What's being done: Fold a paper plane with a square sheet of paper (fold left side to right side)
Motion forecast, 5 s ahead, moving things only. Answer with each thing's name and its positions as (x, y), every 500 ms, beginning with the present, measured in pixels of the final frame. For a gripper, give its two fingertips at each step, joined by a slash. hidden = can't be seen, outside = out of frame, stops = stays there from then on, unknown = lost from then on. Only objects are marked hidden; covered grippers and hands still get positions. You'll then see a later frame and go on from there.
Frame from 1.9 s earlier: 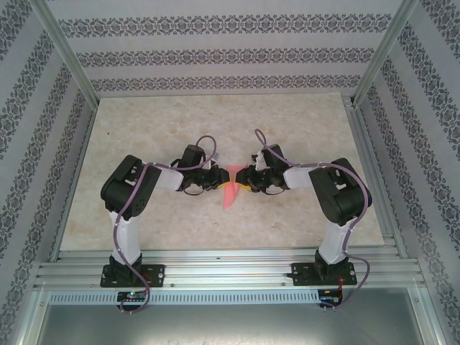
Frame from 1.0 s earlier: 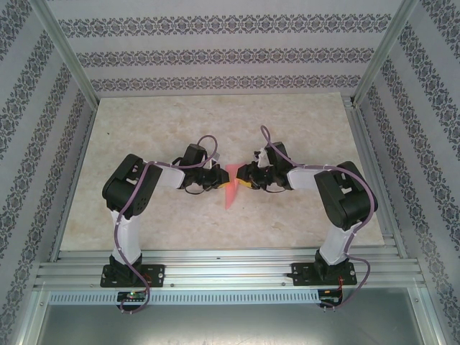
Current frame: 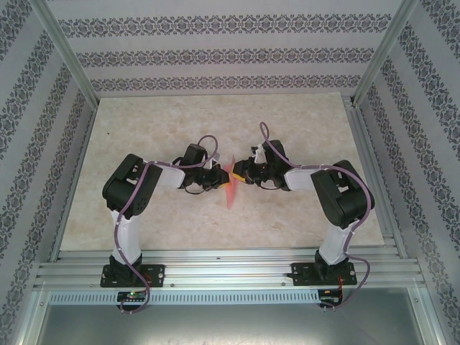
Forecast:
robot's left gripper: (230, 182)/(230, 181) (230, 182)/(230, 181) (219, 181)/(222, 179) (224, 183)/(229, 180) (230, 181)/(231, 181) (231, 177)/(231, 177) (230, 177)/(230, 176) (226, 179)/(230, 176) (225, 184)/(231, 181) (229, 186)/(234, 182) (231, 184)/(233, 183)
robot's right gripper: (230, 172)/(233, 175) (230, 178)/(231, 179) (231, 179)/(232, 180) (231, 179)/(232, 181) (232, 180)/(234, 182) (239, 180)/(243, 182) (235, 185)/(238, 187) stops

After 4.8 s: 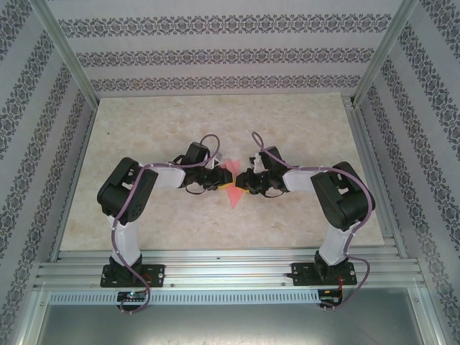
robot's left gripper: (230, 184)/(234, 182) (232, 182)/(232, 182) (227, 179)/(227, 179) (223, 180)/(223, 180) (222, 179)/(222, 178) (221, 177)/(221, 177) (217, 179)/(224, 175) (219, 183)/(223, 180) (220, 184)/(221, 183) stops

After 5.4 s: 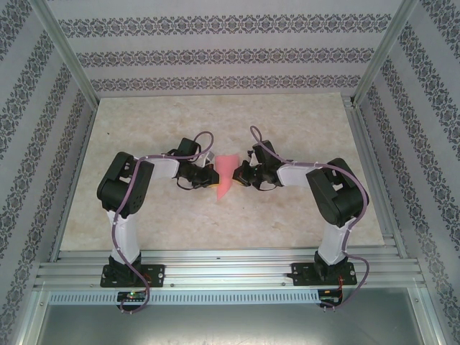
robot's left gripper: (220, 184)/(220, 184) (221, 183)/(221, 183) (222, 183)/(222, 183) (211, 181)/(215, 181) (214, 195)/(225, 196) (217, 194)/(226, 195) (217, 189)/(224, 190) (220, 189)/(224, 190) (219, 190)/(222, 191) (219, 191)/(223, 192) (216, 179)/(220, 179)
robot's right gripper: (232, 179)/(232, 179) (228, 174)/(228, 174) (224, 172)/(224, 172) (228, 176)/(228, 176) stops

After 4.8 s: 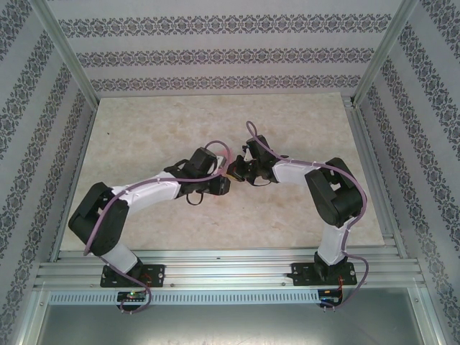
pink folded paper: (221, 170) (221, 170) (223, 170) (223, 169) (224, 169) (226, 169) (228, 167) (229, 166) (232, 167) (235, 168) (236, 169)
robot's left gripper: (220, 185)/(227, 187) (214, 181)/(216, 180) (215, 180)/(219, 180) (211, 175)/(220, 177) (215, 185)/(227, 190) (215, 184)/(222, 187) (221, 184)/(223, 185) (227, 179)/(227, 179) (230, 181)/(230, 181) (232, 184)/(232, 183) (232, 184)/(233, 184)
robot's right gripper: (226, 174)/(226, 174) (227, 176)/(227, 176) (226, 174)/(227, 175) (226, 174)/(229, 176) (225, 171)/(228, 173) (225, 171)/(228, 173) (230, 167)/(235, 170) (238, 167)/(242, 170) (233, 168)/(239, 173) stops

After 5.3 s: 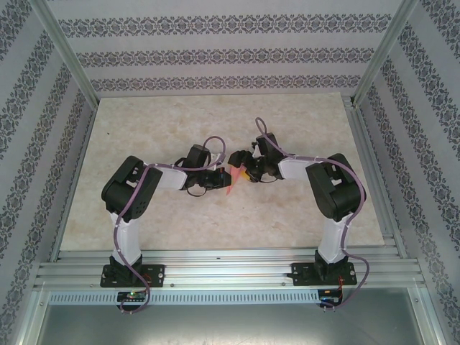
robot's left gripper: (233, 183)/(233, 183) (233, 183)/(233, 183) (233, 183)/(233, 183) (233, 183)/(233, 183) (233, 183)/(233, 183) (233, 182)/(233, 182) (232, 178)/(238, 176) (230, 172)/(239, 171) (234, 171)/(246, 175) (233, 177)/(241, 181) (235, 176)/(239, 177)
robot's right gripper: (229, 164)/(240, 174) (227, 165)/(241, 175) (237, 167)/(249, 176) (248, 169)/(249, 170) (245, 164)/(245, 164) stops

